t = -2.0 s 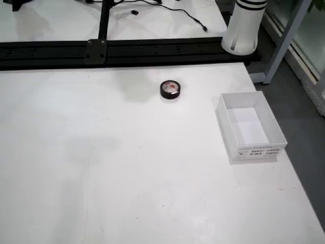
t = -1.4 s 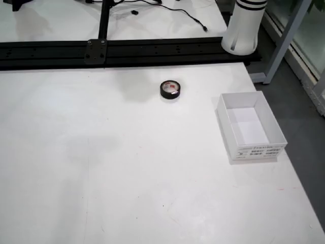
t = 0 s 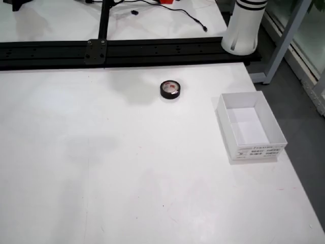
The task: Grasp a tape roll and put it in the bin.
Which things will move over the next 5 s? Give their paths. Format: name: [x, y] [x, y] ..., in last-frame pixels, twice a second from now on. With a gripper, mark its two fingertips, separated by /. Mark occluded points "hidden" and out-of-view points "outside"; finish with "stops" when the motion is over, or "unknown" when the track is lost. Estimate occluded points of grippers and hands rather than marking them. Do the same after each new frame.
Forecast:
orange-fingered gripper: [163, 3]/[170, 4] [166, 20]/[173, 22] [168, 36]/[176, 40] [171, 52]/[179, 56] [170, 63]/[178, 67] [169, 74]/[177, 79] [170, 84]/[177, 88] [171, 90]/[179, 95] [173, 92]/[180, 97] [175, 89]/[180, 93] [177, 86]/[181, 89]

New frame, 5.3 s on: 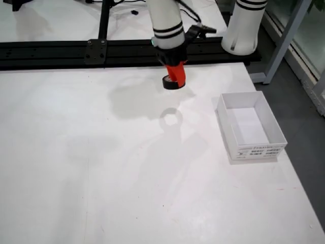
black tape roll: [174, 82] [196, 76] [228, 77] [249, 92] [252, 107] [249, 117] [246, 127] [244, 131] stops
orange-fingered gripper: [178, 84]/[181, 86] [201, 78]/[205, 79] [235, 78]/[241, 80] [258, 94]/[263, 95] [261, 106]/[266, 107] [259, 109]/[263, 110] [257, 113]/[260, 113] [241, 87]/[243, 87] [215, 41]/[218, 41] outside outside

